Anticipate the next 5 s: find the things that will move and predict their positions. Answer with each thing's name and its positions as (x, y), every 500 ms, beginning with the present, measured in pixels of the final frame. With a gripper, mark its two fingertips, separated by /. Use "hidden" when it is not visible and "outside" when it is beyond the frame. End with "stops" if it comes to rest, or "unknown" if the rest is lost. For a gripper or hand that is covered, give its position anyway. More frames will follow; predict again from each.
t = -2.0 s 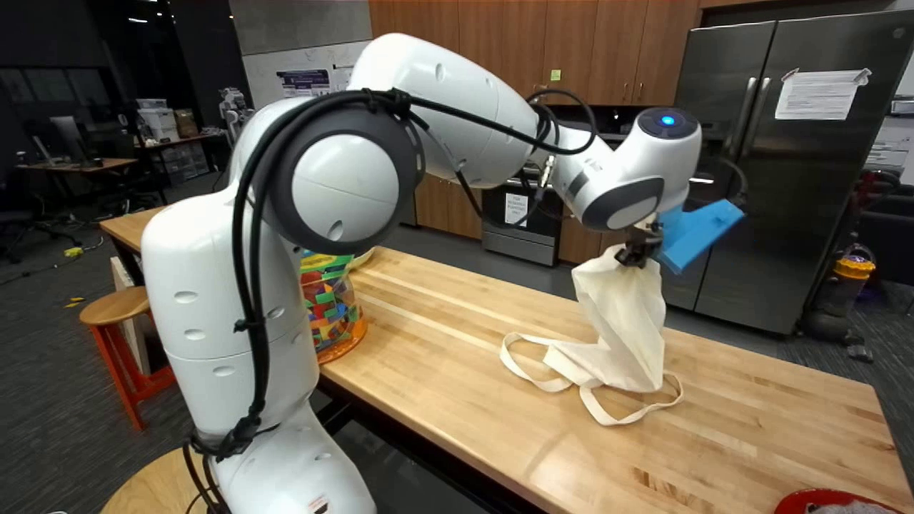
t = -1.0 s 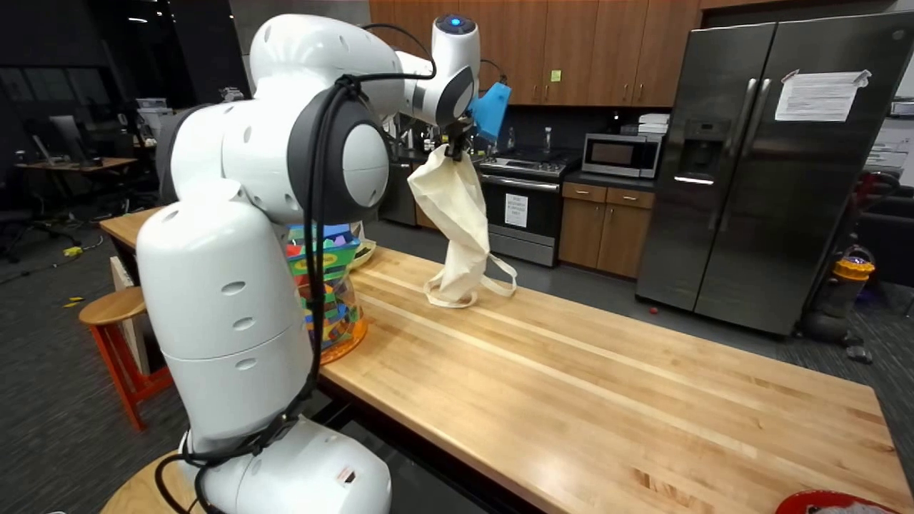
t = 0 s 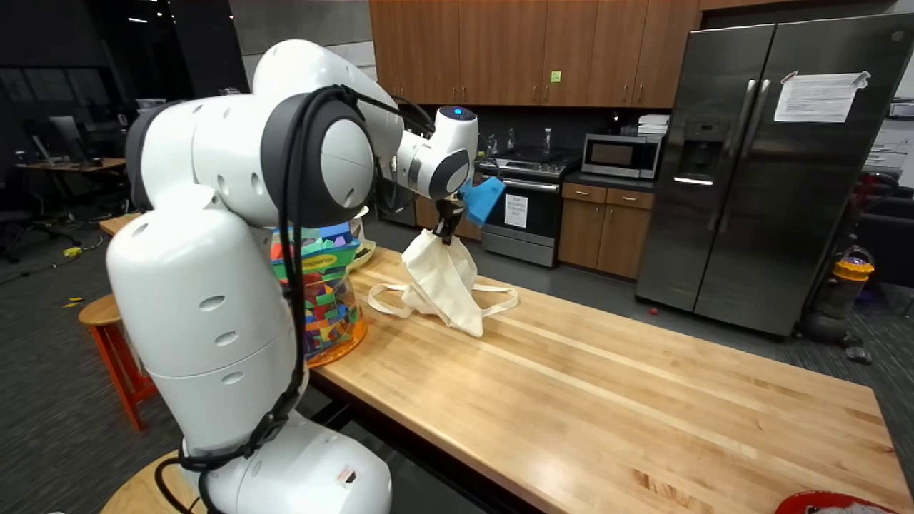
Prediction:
cream canvas tote bag: (441, 284) (454, 298) (492, 320) (535, 343) (554, 350) (534, 332) (515, 315) (496, 311) (478, 313) (464, 316) (496, 344)
gripper: (447, 243)/(447, 243) (463, 272)/(463, 273) (512, 292)/(511, 292) (584, 326)/(583, 327) (651, 364)/(650, 365) (630, 351)/(629, 351) (526, 269)/(526, 270) (468, 241)/(468, 241) (450, 256)/(450, 257) (482, 315)/(482, 316) (501, 346)/(501, 346)

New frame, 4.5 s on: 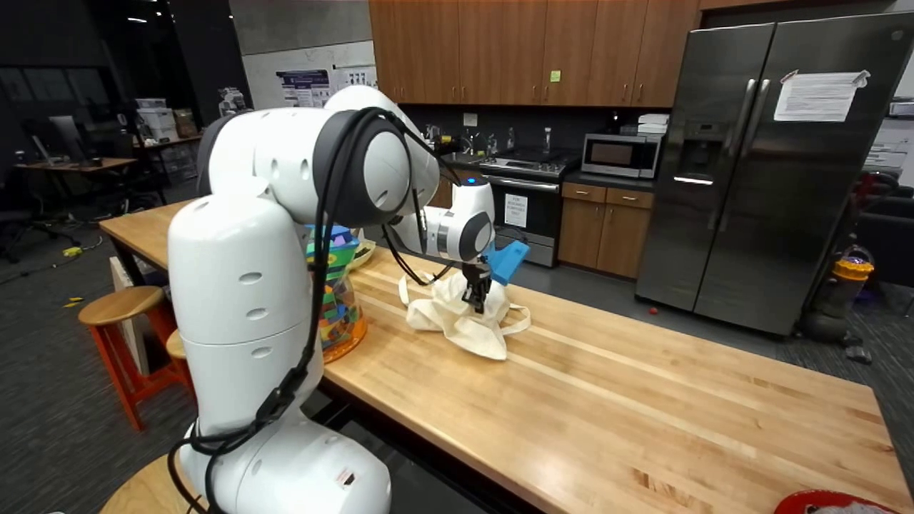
cream canvas tote bag: (461, 314) (494, 342) (527, 370) (562, 400) (646, 463) (624, 423) (611, 383) (609, 340) (587, 316) (542, 304) (483, 299)
gripper: (480, 312)/(480, 312) (500, 343)/(499, 344) (538, 390)/(537, 390) (569, 442)/(568, 442) (627, 512)/(625, 512) (633, 464)/(632, 464) (643, 400)/(642, 401) (630, 299)/(629, 299) (588, 271)/(587, 272) (527, 272)/(526, 272) (451, 273)/(450, 273)

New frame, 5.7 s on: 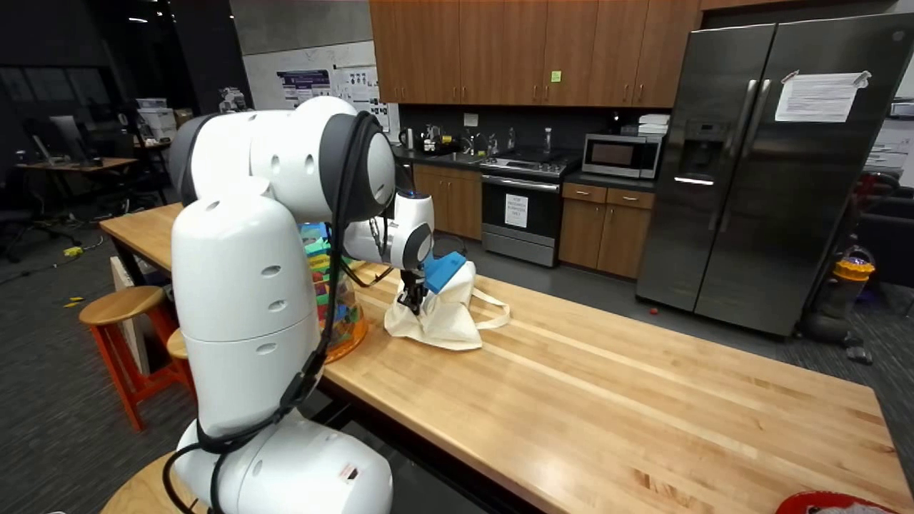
cream canvas tote bag: (440, 310) (456, 341) (518, 373) (583, 412) (621, 430) (607, 381) (563, 332) (499, 300) (450, 286) (450, 291) (485, 313)
gripper: (417, 313)/(416, 313) (440, 362)/(440, 363) (495, 395)/(494, 396) (568, 451)/(567, 451) (579, 453)/(578, 453) (567, 344)/(566, 344) (544, 284)/(544, 285) (484, 254)/(484, 254) (434, 248)/(434, 248) (448, 258)/(448, 258) (519, 292)/(518, 293)

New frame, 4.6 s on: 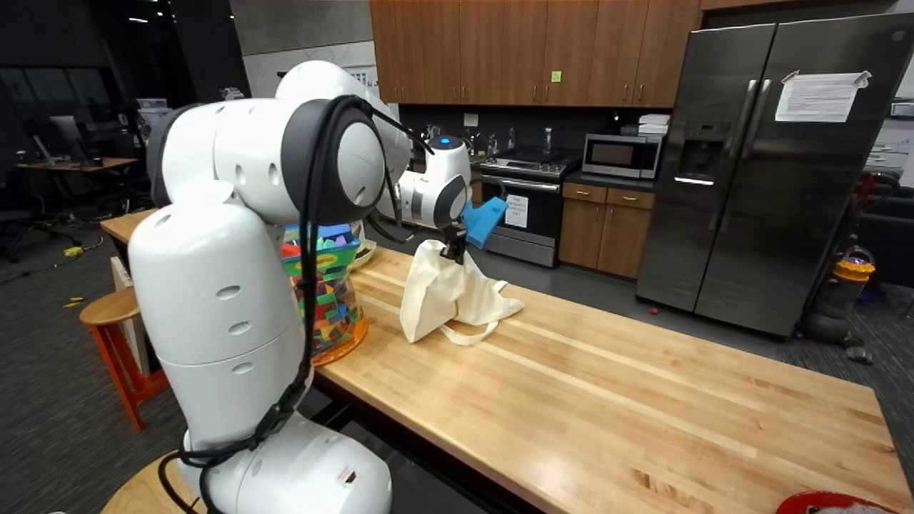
cream canvas tote bag: (451, 293) (493, 318) (534, 344) (540, 350) (541, 353) (503, 326) (487, 300) (500, 257) (583, 265) (643, 334) (619, 410)
gripper: (460, 263)/(460, 263) (533, 301)/(532, 302) (584, 365)/(583, 365) (580, 441)/(579, 441) (512, 388)/(511, 389) (447, 326)/(446, 326) (466, 259)/(465, 259) (493, 190)/(493, 190) (588, 166)/(587, 167) (671, 241)/(669, 241) (586, 358)/(585, 359)

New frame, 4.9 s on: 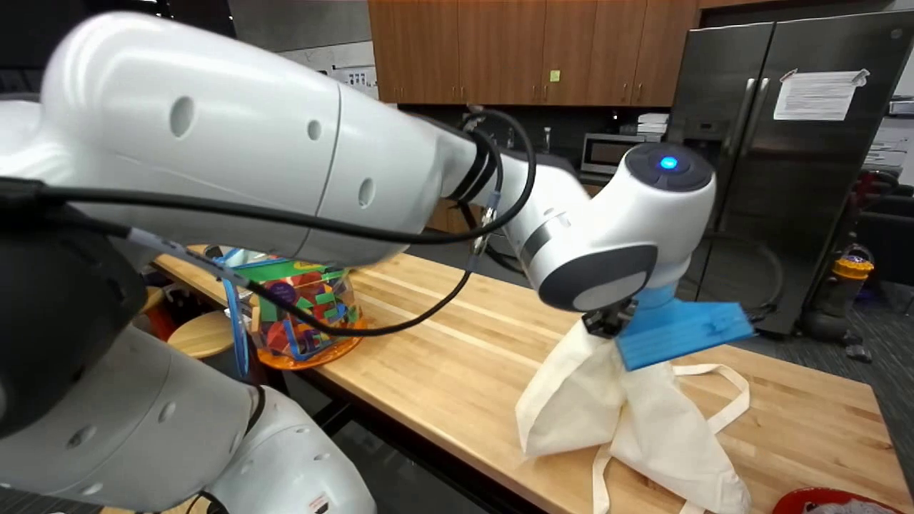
cream canvas tote bag: (638, 415) (566, 397) (494, 378) (498, 367) (514, 356) (530, 348) (554, 367) (579, 386) (564, 402) (483, 374) (430, 353)
gripper: (622, 339)/(621, 340) (499, 369)/(498, 369) (429, 350)/(428, 350) (413, 304)/(413, 305) (470, 277)/(469, 278) (536, 286)/(536, 287) (590, 308)/(589, 309) (620, 350)/(619, 350) (578, 384)/(577, 385) (489, 353)/(488, 354) (426, 333)/(425, 333)

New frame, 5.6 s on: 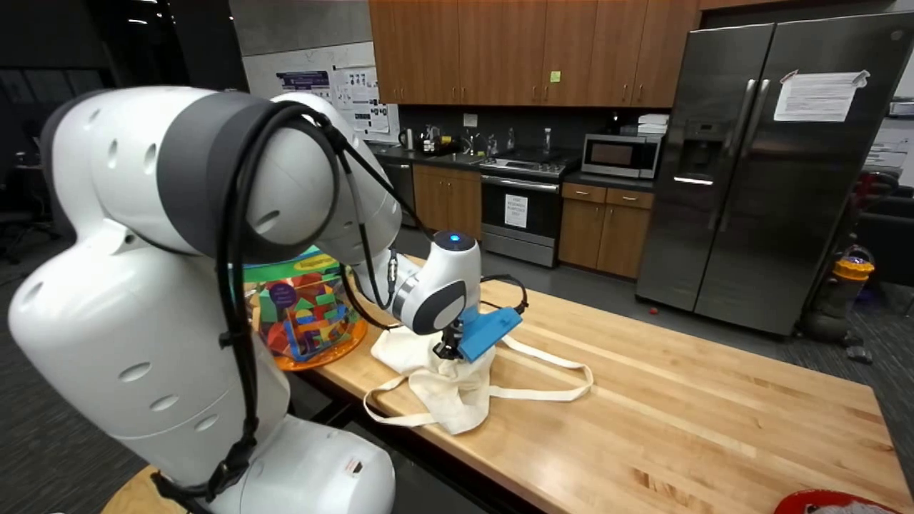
cream canvas tote bag: (448, 376) (472, 389) (495, 403) (521, 410) (554, 390) (572, 360) (535, 289) (497, 218) (515, 208) (542, 246) (569, 283)
gripper: (460, 359)/(459, 360) (490, 381)/(489, 381) (504, 396)/(503, 397) (542, 420)/(541, 420) (587, 405)/(586, 406) (575, 286)/(574, 286) (544, 213)/(544, 213) (500, 147)/(499, 148) (557, 129)/(556, 130) (681, 201)/(680, 202) (572, 200)/(571, 200)

